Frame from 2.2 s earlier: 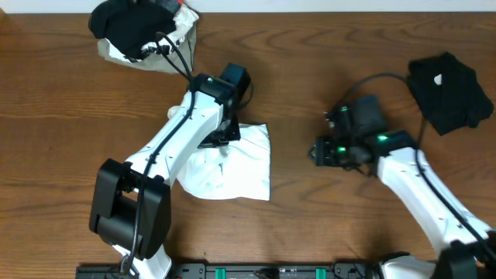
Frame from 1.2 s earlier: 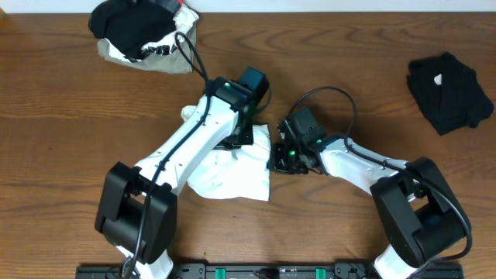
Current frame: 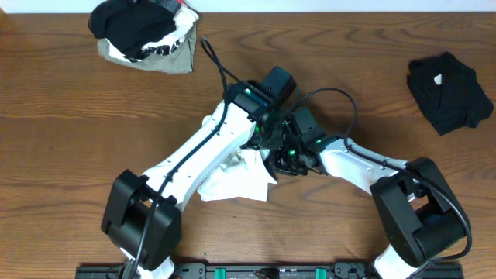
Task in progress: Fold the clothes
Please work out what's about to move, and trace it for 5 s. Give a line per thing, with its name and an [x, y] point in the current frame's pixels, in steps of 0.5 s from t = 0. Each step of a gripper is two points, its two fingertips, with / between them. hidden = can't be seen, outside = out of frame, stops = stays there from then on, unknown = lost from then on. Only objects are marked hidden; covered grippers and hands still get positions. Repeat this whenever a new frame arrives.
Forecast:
white T-shirt: [237, 160] [237, 160] [237, 160] [237, 160] [235, 162] [252, 169] [255, 170] stops
robot's left gripper: [257, 140]/[273, 140] [193, 120]/[238, 117] [110, 160]/[156, 138] [109, 172]/[155, 149] [109, 173]/[155, 151] [109, 173]/[155, 151] [109, 173]/[155, 150] [93, 172]/[136, 141] [70, 185]/[107, 145] stops
robot's right gripper: [266, 165]/[273, 167] [297, 145]/[317, 152] [238, 162]/[266, 162] [225, 154]/[251, 165] [234, 169]/[248, 176] [271, 173]/[278, 176] [257, 145]/[286, 143] [244, 155]/[266, 128] [232, 180]/[243, 148] [233, 166]/[244, 136] [241, 147]/[254, 123]

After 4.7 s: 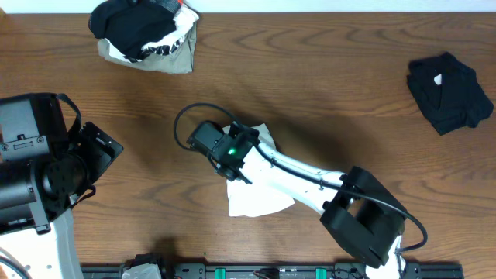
white T-shirt: [255, 170] [257, 165] [257, 164] [257, 164] [257, 164] [263, 161] [275, 156] [290, 153] [298, 151] stops
robot's right gripper: [234, 159]/[245, 131] [245, 143]/[259, 119] [248, 135]/[270, 113] [250, 148]/[272, 129] [261, 136]/[275, 127] [277, 129]/[281, 128] [301, 132]/[303, 131] [325, 132]/[336, 133] [349, 145]/[363, 148] [305, 139]/[321, 141] [290, 163]/[303, 166]

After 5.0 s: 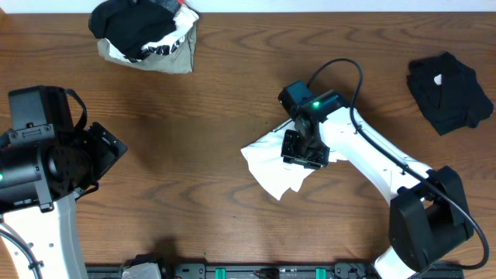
white T-shirt: [298, 151] [297, 152] [303, 152] [313, 149] [317, 147] [317, 147] [317, 147] [320, 148] [328, 150] stops
robot's right gripper: [290, 163]/[303, 166] [281, 172]/[294, 177] [295, 187]/[309, 192] [332, 173]/[354, 179] [341, 137]/[362, 140] [347, 133]/[361, 137] [335, 142]/[346, 146] [349, 150]/[349, 150] [367, 148]/[382, 152] [349, 127]/[366, 132] [339, 130]/[351, 134]

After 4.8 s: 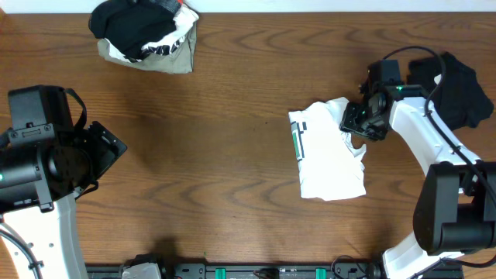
white T-shirt: [328, 150] [329, 150] [333, 151] [346, 152] [343, 153] [329, 159] [315, 166] [301, 170] [298, 170] stops
robot's right gripper: [341, 127]/[355, 132] [343, 132]/[346, 134] [357, 139]/[357, 139] [369, 141]/[383, 144] [354, 153]/[368, 156] [346, 161]/[346, 161] [308, 170]/[308, 170] [298, 167]/[321, 164] [300, 172]/[321, 170] [318, 163]/[336, 165] [317, 179]/[334, 179]

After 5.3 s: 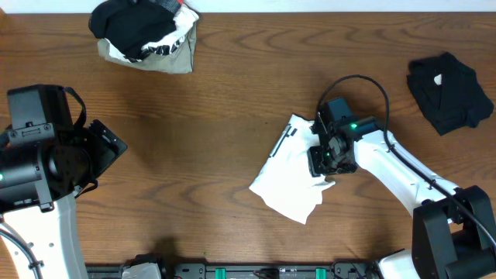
white T-shirt: [296, 169] [294, 168] [293, 168] [306, 167] [307, 167] [308, 167] [308, 167] [308, 167] [308, 167] [309, 167] [312, 169]
robot's right gripper: [310, 169]/[327, 167] [307, 169]/[318, 167] [312, 175]/[313, 175] [328, 168]/[328, 168] [338, 168]/[348, 169] [329, 151]/[338, 156] [325, 150]/[334, 156] [324, 147]/[332, 153] [325, 149]/[331, 153] [329, 151]/[329, 151] [343, 163]/[343, 163]

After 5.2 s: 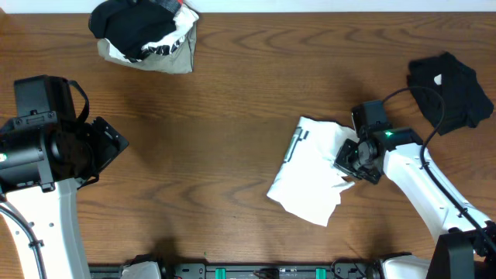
robot's right gripper: [348, 169]/[348, 169] [343, 167]/[363, 177] [329, 171]/[342, 182] [333, 172]/[335, 174] [343, 171]/[343, 171] [342, 168]/[364, 179] [336, 172]/[350, 179] [324, 170]/[335, 176] [309, 149]/[316, 155] [315, 156]/[324, 162] [342, 170]/[356, 177]

